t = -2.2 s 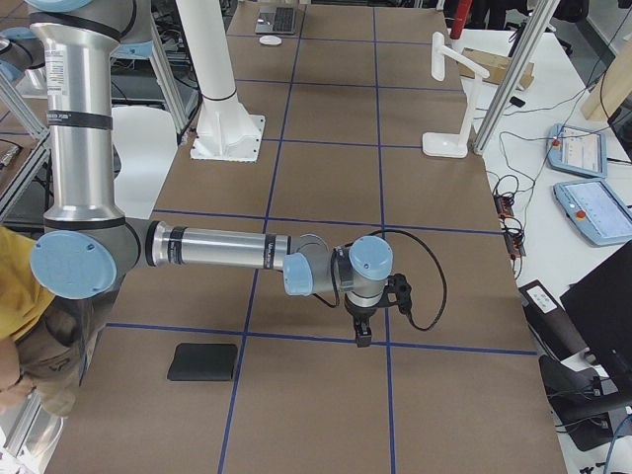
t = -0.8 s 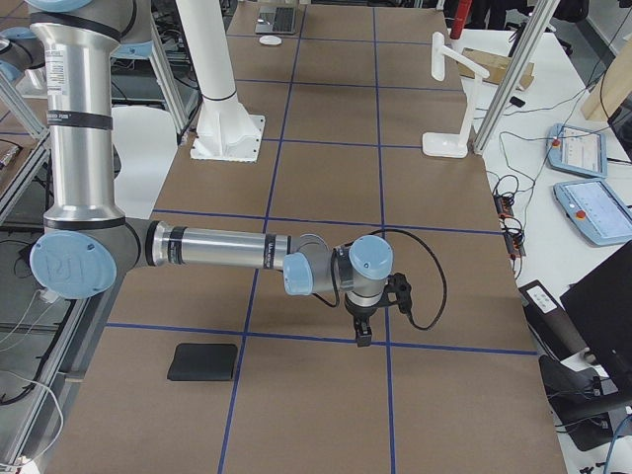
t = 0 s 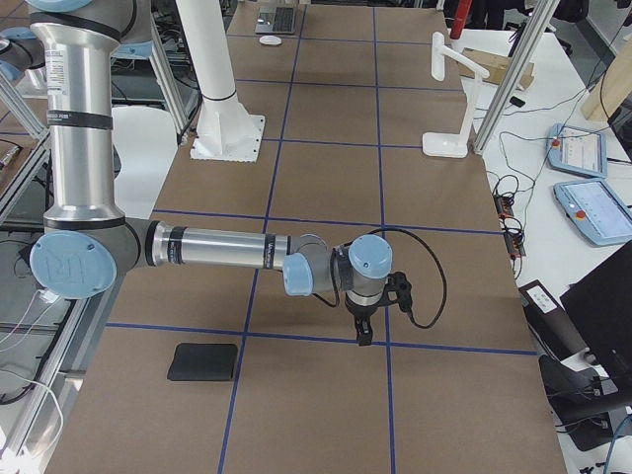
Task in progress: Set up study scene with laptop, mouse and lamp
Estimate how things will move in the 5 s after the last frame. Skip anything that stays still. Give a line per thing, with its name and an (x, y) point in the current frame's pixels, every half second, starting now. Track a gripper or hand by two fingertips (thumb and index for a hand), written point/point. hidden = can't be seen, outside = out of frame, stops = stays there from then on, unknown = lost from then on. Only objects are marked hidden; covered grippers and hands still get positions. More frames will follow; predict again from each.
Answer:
grey laptop: (280, 17) (280, 17) (280, 17) (280, 17) (280, 17) (280, 16) (280, 14) (292, 11) (314, 9) (335, 21) (353, 38)

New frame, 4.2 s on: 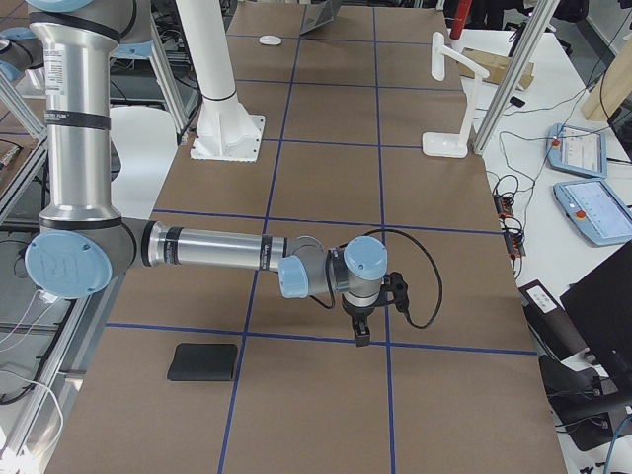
grey laptop: (322, 9) (341, 26) (360, 44) (373, 63) (369, 88) (368, 108) (375, 113) (383, 118) stops
robot's left gripper: outside outside outside (391, 17)/(393, 17) (388, 53)/(389, 53) (387, 67)/(389, 67) (399, 77)/(401, 77) (402, 85)/(403, 85) (401, 87)/(403, 87) (390, 86)/(412, 82) (385, 76)/(408, 71)

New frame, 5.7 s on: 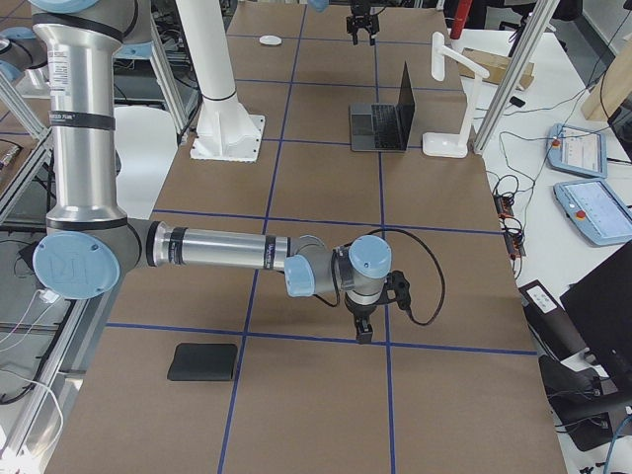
robot's left gripper: (356, 47)/(371, 48) (350, 16)/(358, 20) outside/(340, 2) outside/(331, 1) outside/(328, 2) stops
robot's right gripper: (354, 305)/(360, 338) (354, 303)/(362, 335) (344, 295)/(351, 327) (309, 295)/(313, 327) (273, 313)/(273, 347) (240, 335)/(233, 369) (261, 335)/(239, 364) (263, 349)/(231, 369) (258, 373)/(224, 388) (254, 372)/(219, 384) (249, 374)/(215, 384)

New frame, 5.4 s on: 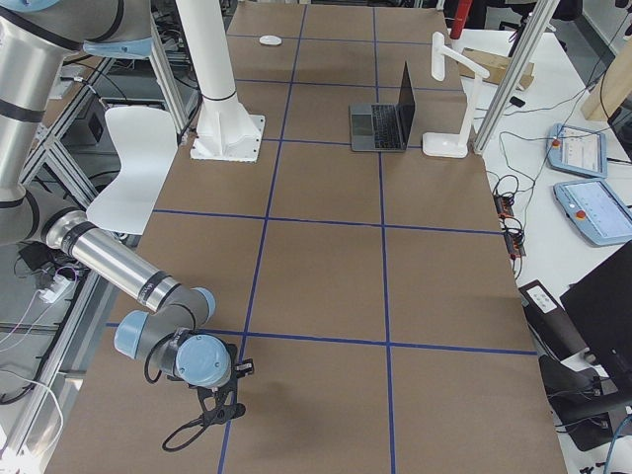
black mouse pad: (202, 361) (202, 361) (202, 361) (201, 361) (201, 361) (199, 360) (198, 359) (213, 348) (260, 316) (300, 284) (327, 252)
robot's right gripper: (240, 373)/(212, 380) (244, 362)/(216, 369) (255, 363)/(224, 373) (236, 372)/(206, 381) (231, 376)/(202, 384) (227, 377)/(204, 384) (221, 377)/(212, 380) (228, 369)/(228, 369) (267, 335)/(267, 335) (329, 288)/(329, 288) (365, 232)/(365, 232)

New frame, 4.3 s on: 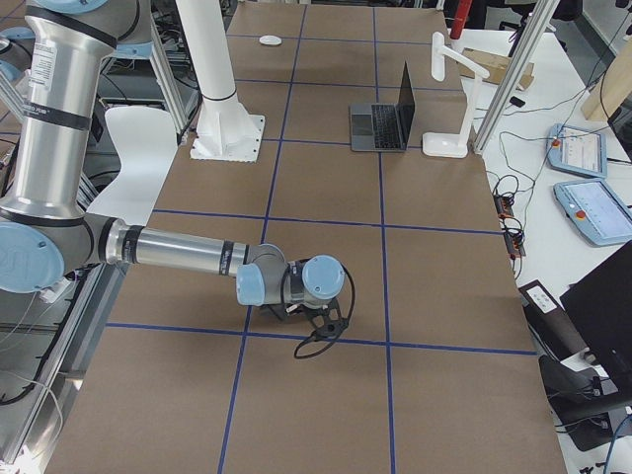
black mouse pad: (289, 296) (317, 265) (344, 233) (359, 209) (361, 193) (362, 198) (362, 206) (363, 214) (371, 211) (372, 201) (373, 192)
green-handled reacher stick: hidden hidden hidden hidden (13, 344) (39, 324) (70, 301) (100, 277) (110, 248) (111, 241) (111, 235)
hand on the left: outside outside outside outside outside outside outside (94, 258)/(91, 265) (104, 238)/(101, 246) (107, 238)/(105, 246) (109, 237)/(107, 245)
hand on the right: outside outside outside outside (10, 332)/(13, 341) (34, 314)/(38, 323) (63, 293)/(67, 302) (90, 272)/(95, 281) (100, 242)/(105, 250) (104, 234)/(108, 243) (107, 229)/(110, 238)
robot's right gripper: (306, 308)/(306, 308) (353, 253)/(353, 253) (371, 205)/(371, 205) (371, 179)/(371, 179) (368, 172)/(368, 172) (372, 184)/(372, 184) (378, 200)/(378, 200) (385, 212)/(385, 212) (394, 208)/(394, 208) (390, 192)/(390, 192) (388, 177)/(388, 177)

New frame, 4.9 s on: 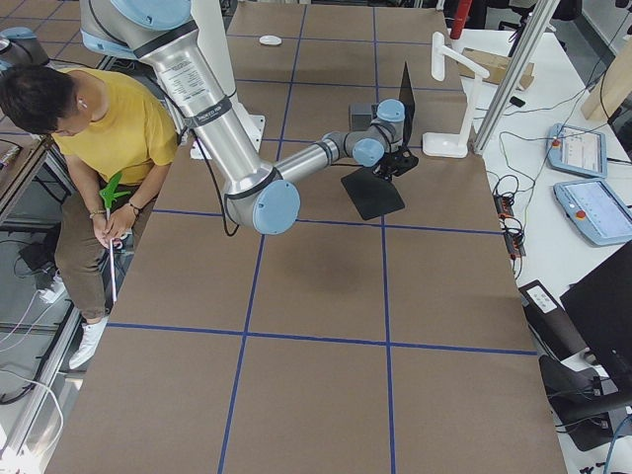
green-handled reacher stick: (111, 237) (111, 229) (111, 221) (111, 219) (111, 224) (111, 227) (111, 227) (112, 226) (113, 226) hidden hidden
hand on the left: (109, 239)/(107, 247) (110, 233)/(109, 242) (112, 228)/(111, 237) (112, 224)/(110, 233) (110, 222)/(108, 231) (109, 221)/(106, 229) (109, 221)/(106, 229) (110, 220)/(107, 228) (111, 220)/(108, 228) outside outside
hand on the right: (107, 230)/(110, 239) (108, 226)/(111, 235) (109, 222)/(113, 230) (109, 220)/(113, 228) (108, 220)/(112, 227) (108, 219)/(112, 227) (109, 218)/(112, 226) (110, 218)/(113, 226) (111, 217)/(114, 225) outside outside
robot's left gripper: outside/(327, 3) outside/(327, 3) outside/(326, 3) outside/(326, 3) outside/(327, 3) outside/(335, 1) outside outside/(342, 1) (332, 11)/(329, 16) (308, 13)/(304, 20) (296, 11)/(292, 18)
robot's right gripper: (388, 181)/(388, 181) (389, 171)/(389, 171) (390, 176)/(390, 176) (391, 178)/(390, 179) (399, 175)/(386, 180) (403, 179)/(391, 195) (406, 202)/(403, 222) (400, 237)/(404, 260) (390, 261)/(396, 287) (387, 267)/(391, 293) (372, 281)/(377, 309)

